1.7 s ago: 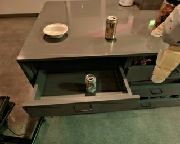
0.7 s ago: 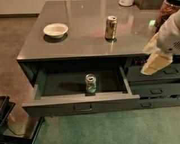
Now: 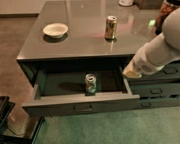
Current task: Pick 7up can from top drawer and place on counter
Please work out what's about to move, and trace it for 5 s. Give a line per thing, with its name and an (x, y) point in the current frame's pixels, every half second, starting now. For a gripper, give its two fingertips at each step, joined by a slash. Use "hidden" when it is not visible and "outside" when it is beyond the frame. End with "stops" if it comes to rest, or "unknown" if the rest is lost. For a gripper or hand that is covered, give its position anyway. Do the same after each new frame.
robot gripper with yellow fingers: (124, 74)/(125, 69) (119, 77)/(121, 72) (114, 80)/(116, 76) (107, 82)/(109, 79) (98, 83)/(101, 79) (90, 84)/(95, 78) (82, 87)/(91, 74) (78, 91)/(96, 67) (77, 90)/(95, 67) (78, 89)/(95, 68) (80, 91)/(96, 70)

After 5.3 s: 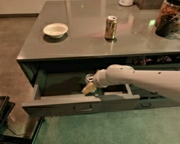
green and silver 7up can: (91, 84) (90, 83) (90, 83) (89, 79) (86, 70) (86, 70) (86, 70) (85, 62) (84, 47) (83, 42) (84, 38)
robot gripper with yellow fingers: (82, 93)/(97, 71) (83, 90)/(95, 74) (84, 88)/(92, 77) (83, 84)/(90, 76) (80, 76)/(87, 68) (80, 76)/(87, 68) (80, 76)/(87, 68) (79, 68)/(86, 60) (78, 53)/(85, 44) (77, 49)/(85, 40) (78, 45)/(85, 36)

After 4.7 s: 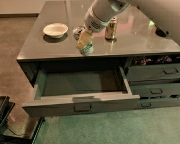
green and silver 7up can: (83, 40) (84, 36) (85, 32) (87, 32) (89, 34) (91, 38) (91, 39) (91, 38) (93, 37) stops
robot gripper with yellow fingers: (77, 48)/(85, 39) (78, 43)/(85, 35) (79, 39)/(86, 30) (80, 38)/(87, 30) (81, 39)/(89, 31) (84, 41)/(92, 34) (84, 42)/(92, 34) (84, 41)/(92, 34) (85, 40)/(93, 33) (83, 38)/(95, 28) (81, 36)/(97, 22)

